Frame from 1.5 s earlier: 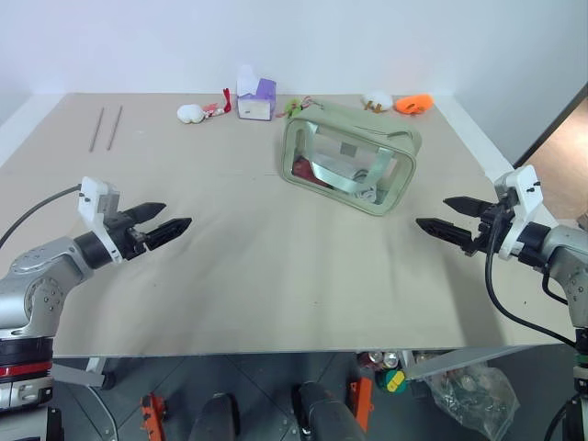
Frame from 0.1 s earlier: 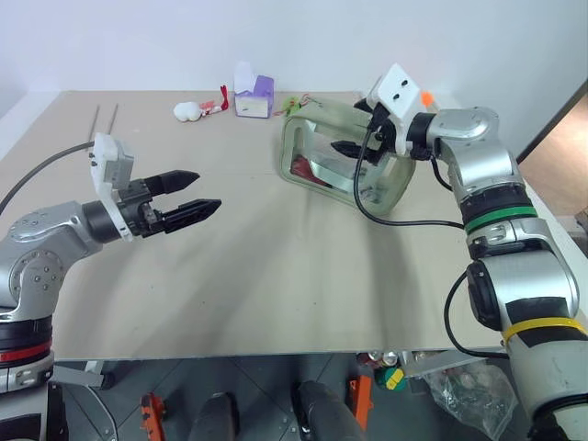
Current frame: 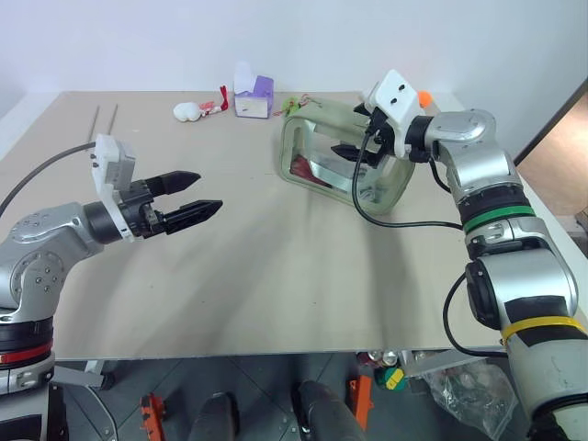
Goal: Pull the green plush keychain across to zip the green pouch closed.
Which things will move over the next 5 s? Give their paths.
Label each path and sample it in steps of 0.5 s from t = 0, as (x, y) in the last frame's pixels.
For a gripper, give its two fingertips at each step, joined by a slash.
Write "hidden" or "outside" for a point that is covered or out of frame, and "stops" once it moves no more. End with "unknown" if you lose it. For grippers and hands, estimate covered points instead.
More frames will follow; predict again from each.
green pouch with clear window: (349, 155) (348, 155) (347, 155) (334, 176) (312, 209) (299, 214) (303, 216) (298, 215) stops
green plush keychain: (292, 107) (292, 107) (292, 107) (259, 122) (237, 170) (222, 181) (221, 181) (218, 181) (216, 180) stops
left gripper: (202, 175)/(223, 202) (202, 165)/(226, 190) (201, 155)/(228, 178) (194, 146)/(222, 167) (194, 141)/(220, 159) (198, 143)/(223, 161) (221, 160)/(242, 186) (224, 166)/(243, 194) (219, 165)/(237, 191) (213, 164)/(231, 187) (192, 167)/(213, 180)
right gripper: (353, 109)/(330, 148) (350, 120)/(335, 144) (346, 131)/(340, 141) (349, 137)/(337, 148) (320, 187)/(312, 200) (291, 190)/(289, 213) (366, 146)/(358, 175) (393, 172)/(383, 195) (383, 187)/(373, 204) (373, 203)/(363, 213) (372, 205)/(361, 215)

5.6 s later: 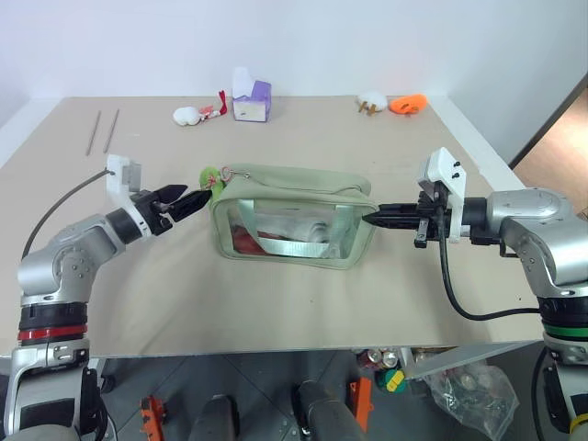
green plush keychain: (212, 182) (209, 176) (239, 146) (271, 174) (267, 169) stops
left gripper: (188, 186)/(212, 192) (197, 173)/(205, 175) (227, 134)/(233, 138) (252, 153)/(264, 165) (222, 168)/(238, 187) (201, 204)/(215, 219) (218, 204)/(228, 211) (221, 207)/(227, 209) stops
right gripper: (372, 209)/(361, 218) (372, 209)/(361, 218) (372, 209)/(361, 218) (372, 209)/(361, 218) (371, 209)/(360, 218) (369, 209)/(358, 218) (369, 210)/(358, 219) (398, 193)/(380, 214) (370, 148)/(347, 180) (309, 138)/(290, 179) (280, 146)/(264, 192)

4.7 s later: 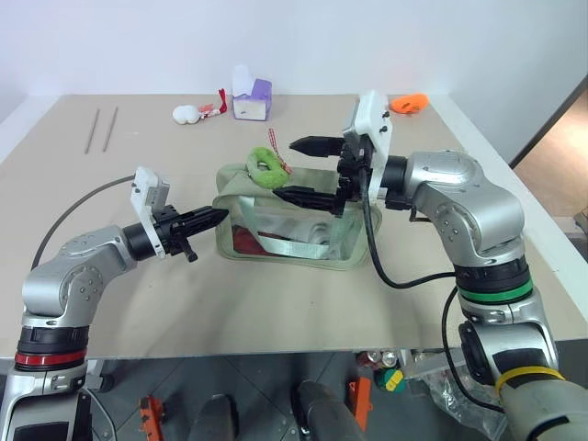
green plush keychain: (267, 168) (267, 168) (285, 161) (302, 154) (338, 155) (370, 193) (382, 205) stops
right gripper: (288, 146)/(272, 191) (275, 145)/(259, 193) (296, 143)/(284, 176) (316, 142)/(309, 158) (361, 146)/(358, 155) (417, 182)/(413, 199) (436, 180)/(430, 205) (404, 144)/(392, 175) (391, 121)/(375, 153) (397, 126)/(381, 157) (387, 146)/(372, 175)

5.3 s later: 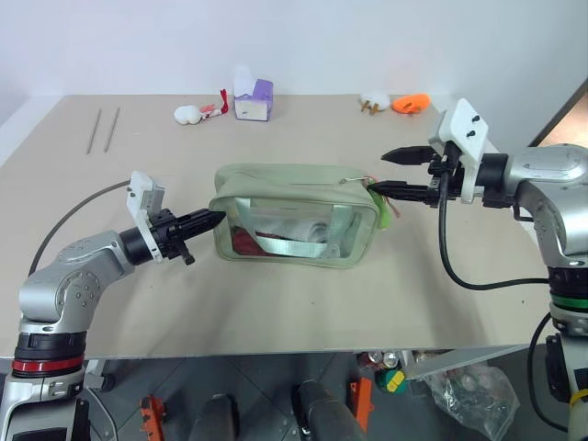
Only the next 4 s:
green plush keychain: (381, 207) (381, 206) (379, 205) (379, 207) (379, 210) (379, 212) (390, 205) (417, 202) hidden
right gripper: (380, 157)/(367, 186) (384, 161)/(373, 182) (379, 169)/(377, 175) (381, 171)/(375, 187) (377, 180)/(372, 199) (372, 188)/(369, 210) (384, 188)/(379, 195) (407, 200)/(403, 207) (381, 238)/(379, 244)

